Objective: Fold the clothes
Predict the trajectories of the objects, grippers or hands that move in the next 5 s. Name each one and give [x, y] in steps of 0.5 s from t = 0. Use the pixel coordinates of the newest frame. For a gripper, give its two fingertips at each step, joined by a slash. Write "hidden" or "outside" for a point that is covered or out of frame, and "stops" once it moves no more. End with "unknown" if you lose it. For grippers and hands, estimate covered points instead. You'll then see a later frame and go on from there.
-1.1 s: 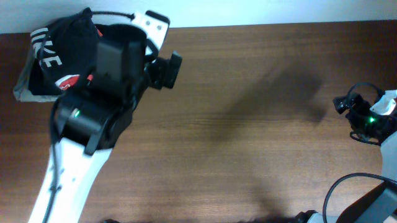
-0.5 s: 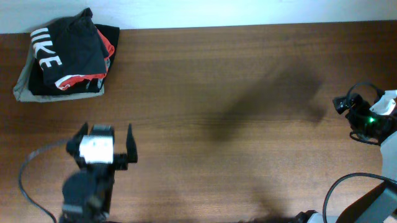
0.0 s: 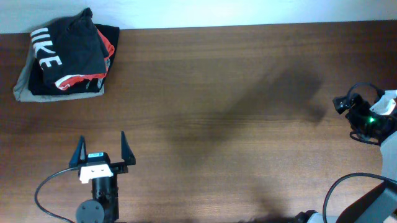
robot's left gripper: [83, 137]/[120, 131] [93, 144]/[127, 139] stops
robot's right gripper: [335, 100]/[351, 120] [335, 100]/[351, 120] [335, 100]/[351, 120] [335, 100]/[350, 120] [335, 100]/[350, 120] [340, 90]/[373, 103] [300, 130]/[331, 136] [280, 133]/[312, 132] stops

